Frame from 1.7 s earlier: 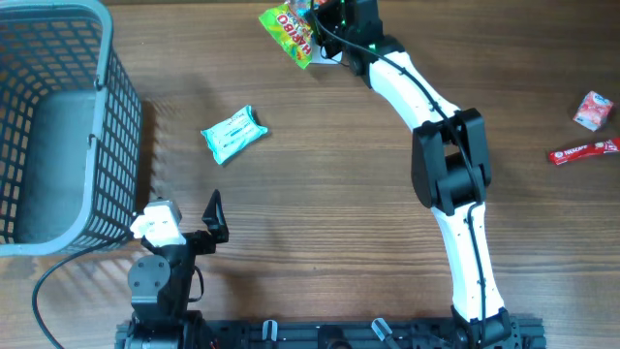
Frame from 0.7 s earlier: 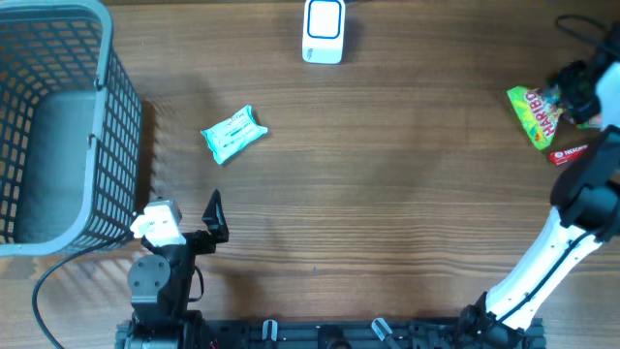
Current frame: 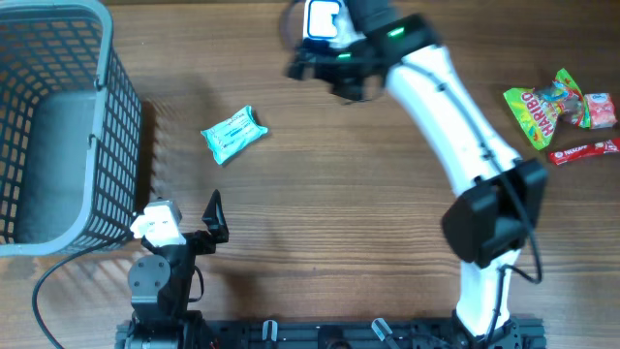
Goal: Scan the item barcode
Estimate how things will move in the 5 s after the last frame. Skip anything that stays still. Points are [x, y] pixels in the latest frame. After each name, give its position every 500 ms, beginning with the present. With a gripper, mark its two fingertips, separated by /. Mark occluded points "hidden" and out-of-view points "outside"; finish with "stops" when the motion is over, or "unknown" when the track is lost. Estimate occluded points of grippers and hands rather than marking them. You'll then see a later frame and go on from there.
teal wipes packet: [233, 135] [240, 147] [247, 159] [251, 170] [251, 170] [251, 170] [250, 171] [248, 174] [278, 182] [285, 175] [282, 164]
robot's right gripper: [279, 72]/[321, 86] [215, 98]/[216, 98] [247, 142]/[247, 142] [286, 111]/[327, 107] [258, 166]/[283, 140] [235, 186]/[251, 158] [253, 170]/[271, 149] [251, 179]/[261, 169] [275, 182]/[276, 183] [291, 174]/[293, 175] [281, 162]/[282, 164]

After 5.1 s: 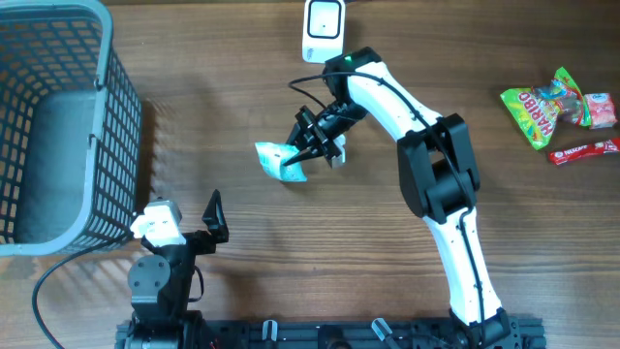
teal wipes packet: [281, 162] [305, 156] [329, 148] [336, 163] [335, 161] [334, 145] [332, 72] [325, 13] [318, 37] [409, 61] [500, 85]
robot's right gripper: [282, 160]/[283, 162] [307, 153]/[307, 155] [331, 146]/[331, 148] [338, 161]/[338, 162] [342, 162]/[342, 164] [332, 152]/[333, 154] [333, 63]/[334, 66] [325, 1]/[326, 3] [322, 33]/[323, 35] [332, 36]/[333, 38] [502, 38]/[504, 40]

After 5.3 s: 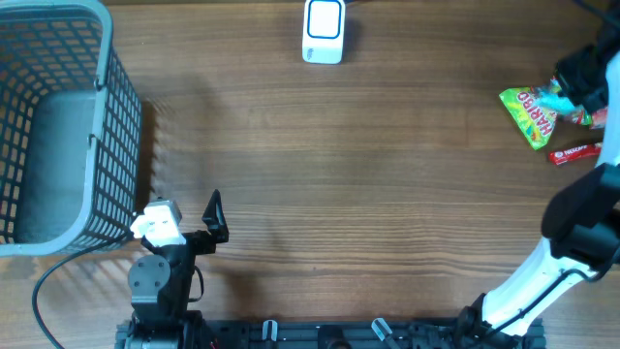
teal wipes packet: [555, 100] [559, 144] [566, 150] stops
red Nescafe stick sachet: [585, 151] [587, 156] [593, 167] stops
robot's right gripper: [574, 94]/[576, 96] [558, 112]/[582, 143] [603, 43]/outside [611, 113]/outside [593, 126]/outside [509, 174]/[570, 154] [479, 180]/[540, 162] [453, 173]/[509, 163] [441, 179]/[491, 176] stops

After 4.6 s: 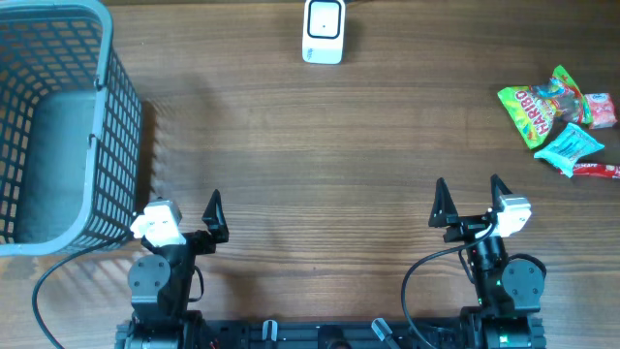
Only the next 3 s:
robot's left gripper: [166, 198]/[214, 193] [166, 198]/[214, 193] [159, 186]/[209, 182] stops

